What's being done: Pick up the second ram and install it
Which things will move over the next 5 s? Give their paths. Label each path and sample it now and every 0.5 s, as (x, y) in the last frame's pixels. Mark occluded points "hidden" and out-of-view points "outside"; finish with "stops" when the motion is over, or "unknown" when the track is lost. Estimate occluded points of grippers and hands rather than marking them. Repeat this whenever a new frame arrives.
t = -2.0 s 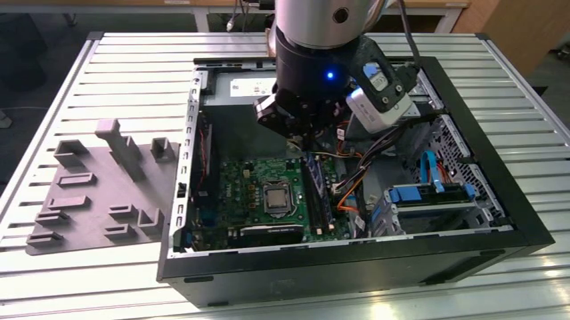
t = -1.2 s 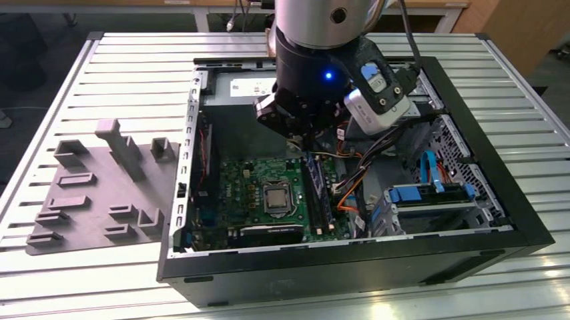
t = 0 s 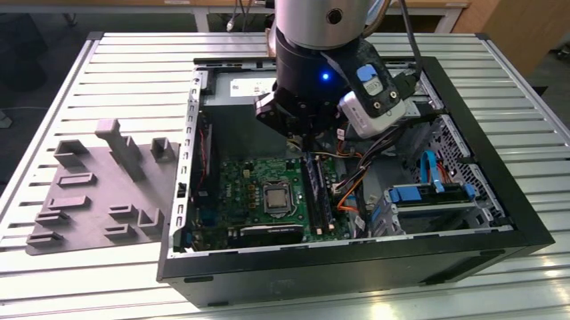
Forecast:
black RAM stick: (308, 152) (308, 152) (308, 152) (308, 153) (308, 154) (308, 155) (308, 158) (307, 161) stops

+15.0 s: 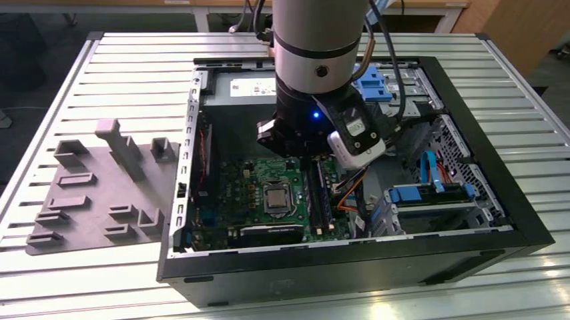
black RAM stick: (305, 177) (305, 178) (305, 178) (305, 179) (305, 179) (305, 180) (306, 182) (308, 183) (310, 184) stops

